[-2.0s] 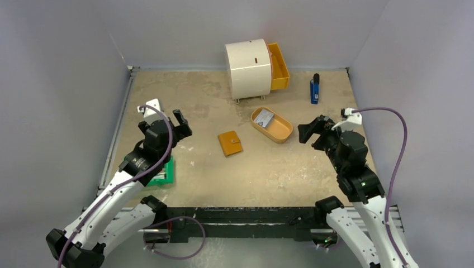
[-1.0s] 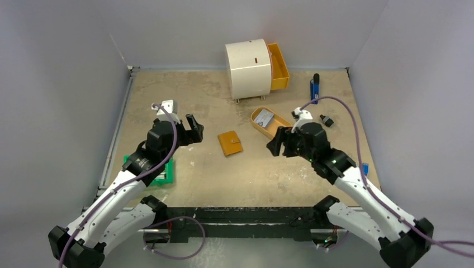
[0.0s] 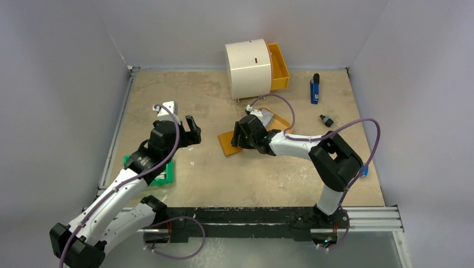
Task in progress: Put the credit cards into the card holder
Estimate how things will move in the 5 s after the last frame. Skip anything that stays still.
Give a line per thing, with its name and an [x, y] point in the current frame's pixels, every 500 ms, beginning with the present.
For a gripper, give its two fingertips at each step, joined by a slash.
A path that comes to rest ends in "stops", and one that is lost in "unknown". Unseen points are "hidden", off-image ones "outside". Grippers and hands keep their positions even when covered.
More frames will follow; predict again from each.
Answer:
orange leather card holder: [230, 143] [230, 143] [232, 151] [235, 170] [235, 170] [235, 170] [236, 170] [236, 170] [239, 171] stops
robot's left gripper: [179, 132]/[199, 129] [180, 132]/[200, 130] [181, 132]/[201, 130] [207, 163]/[221, 161] [217, 161]/[229, 159] [223, 164]/[227, 163] [224, 166]/[226, 165] [225, 165]/[227, 164] [231, 166]/[233, 166] stops
robot's right gripper: [232, 142]/[244, 143] [232, 145]/[240, 146] [238, 156]/[241, 156] [241, 175]/[245, 174] [239, 168]/[245, 167] [233, 169]/[239, 167] [235, 170]/[241, 168] [238, 169]/[240, 169] [239, 169]/[239, 169] [242, 167]/[246, 166] [241, 172]/[251, 169]

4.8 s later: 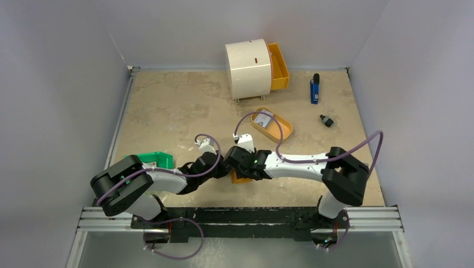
robot's right gripper: [241, 171]/[251, 168] [242, 170]/[248, 168] [245, 168]/[247, 168] [247, 167]/[247, 167] [246, 168]/[255, 166] [244, 163]/[252, 161] [243, 169]/[251, 167] [244, 167]/[254, 164] [246, 164]/[250, 163] [249, 162]/[250, 162] [259, 163]/[260, 163]

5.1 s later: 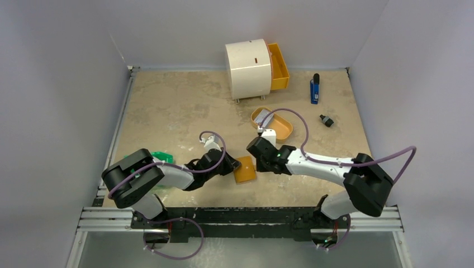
orange leather card holder: [244, 169] [244, 169] [244, 169] [240, 169] [237, 169] [236, 169] [235, 169] [237, 170] [231, 170] [228, 168] [227, 168]
robot's left gripper: [239, 163]/[239, 162] [239, 163]/[240, 162] [239, 163]/[240, 162] [232, 166]/[242, 162] [231, 168]/[243, 164] [230, 167]/[238, 164] [229, 164]/[230, 164] [223, 167]/[224, 167] [217, 167]/[218, 167] [216, 161]/[217, 161] [214, 163]/[215, 162]
robot's right gripper: [261, 165]/[262, 164] [255, 166]/[264, 166] [257, 167]/[258, 167] [253, 166]/[253, 166] [245, 166]/[245, 166] [245, 165]/[245, 165] [249, 165]/[249, 165] [263, 175]/[263, 175] [252, 164]/[261, 164] [230, 158]/[239, 156] [226, 163]/[235, 162]

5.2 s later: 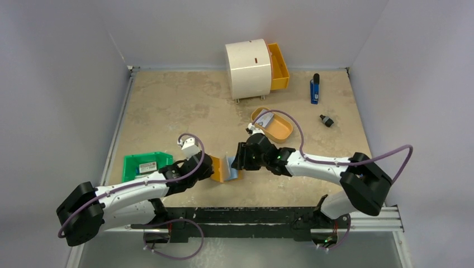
robot's left gripper: [210, 167]/[211, 166] [209, 168]/[210, 168] [207, 169]/[208, 169] [198, 165]/[210, 162] [214, 156]/[223, 154] [220, 167]/[230, 166] [220, 169]/[232, 168] [221, 169]/[226, 168] [217, 168]/[230, 166] [222, 166]/[232, 165] [224, 166]/[224, 166]

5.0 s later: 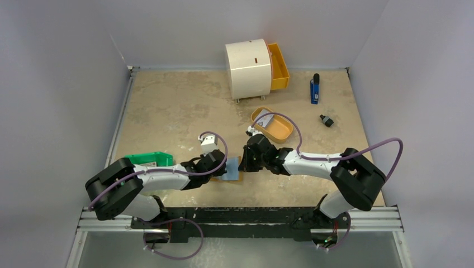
robot's left gripper: [224, 166]/[225, 166] [224, 165]/[225, 165] [224, 165]/[225, 165] [224, 165]/[225, 165] [220, 168]/[224, 167] [212, 169]/[218, 168] [206, 169]/[212, 168] [203, 168]/[206, 167] [196, 167]/[203, 164] [193, 165]/[201, 162] [205, 171]/[209, 170]
robot's right gripper: [239, 168]/[239, 168] [236, 165]/[239, 165] [232, 170]/[235, 170] [230, 170]/[234, 170] [226, 169]/[227, 169] [225, 168]/[225, 168] [222, 168]/[222, 168] [214, 172]/[214, 172] [207, 177]/[211, 176] [207, 183]/[213, 180] [211, 183]/[217, 181]

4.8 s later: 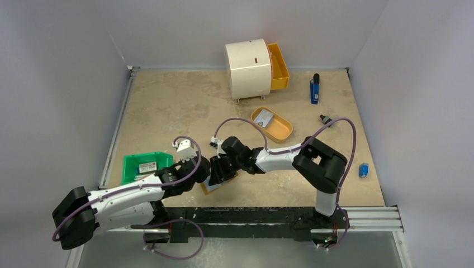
orange leather card holder: [217, 175] [220, 170] [232, 166] [239, 164] stops
robot's left gripper: [203, 168]/[208, 166] [209, 170]/[212, 169] [229, 160]/[232, 160] [226, 158]/[235, 157] [229, 153]/[239, 153] [223, 161]/[232, 161] stops
robot's right gripper: [210, 184]/[215, 181] [222, 181]/[228, 179] [232, 179]/[238, 178] [237, 173]/[244, 172] [256, 151]/[264, 152] [267, 122]/[276, 127] [266, 114]/[274, 120] [265, 119]/[272, 125] stops

